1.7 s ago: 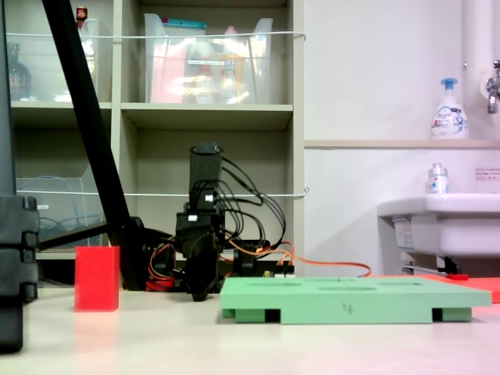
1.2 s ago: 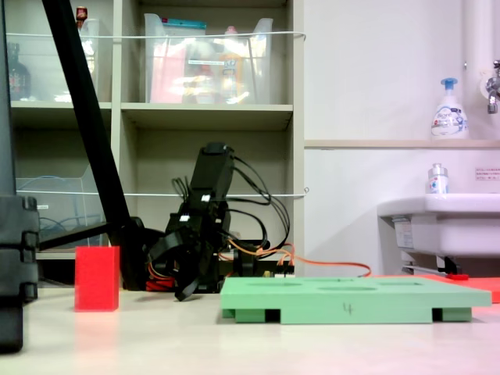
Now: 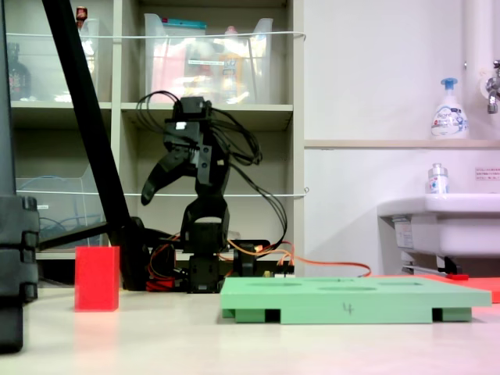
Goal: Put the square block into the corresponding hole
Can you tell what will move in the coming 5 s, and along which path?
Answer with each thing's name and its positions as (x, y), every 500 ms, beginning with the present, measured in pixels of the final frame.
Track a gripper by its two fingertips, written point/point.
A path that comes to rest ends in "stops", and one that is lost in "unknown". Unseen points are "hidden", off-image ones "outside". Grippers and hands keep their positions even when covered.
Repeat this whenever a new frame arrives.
red square block: (97, 279) (97, 279) (97, 279) (97, 279) (102, 276) (101, 276) (131, 237) (227, 218) (319, 217) (362, 236) (378, 248)
gripper: (182, 230)/(198, 221) (170, 212)/(185, 205) (158, 232)/(166, 238) (149, 246)/(151, 257) (144, 266)/(143, 276) (142, 264)/(141, 276) (152, 242)/(158, 245) (212, 219)/(248, 217) (290, 224)/(333, 221) (319, 242)/(359, 241) (332, 256)/(370, 255)

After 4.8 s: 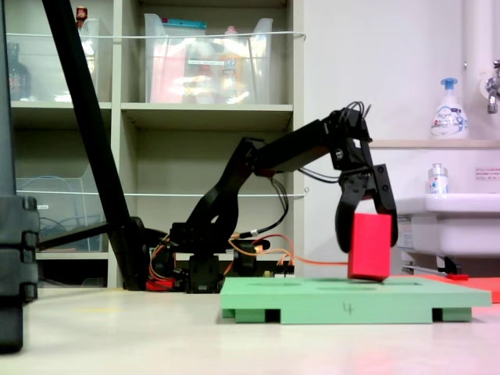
red square block: (370, 247) (391, 249) (397, 259) (400, 273) (398, 279) stops
gripper: (326, 253)/(364, 253) (345, 262)/(383, 259) (353, 271)/(390, 267) (352, 288)/(391, 286) (318, 259)/(397, 250) (250, 159)/(321, 120) (190, 138)/(202, 92) (198, 273)/(202, 245) (201, 331)/(203, 305) (205, 332)/(205, 308) (211, 332)/(208, 308)

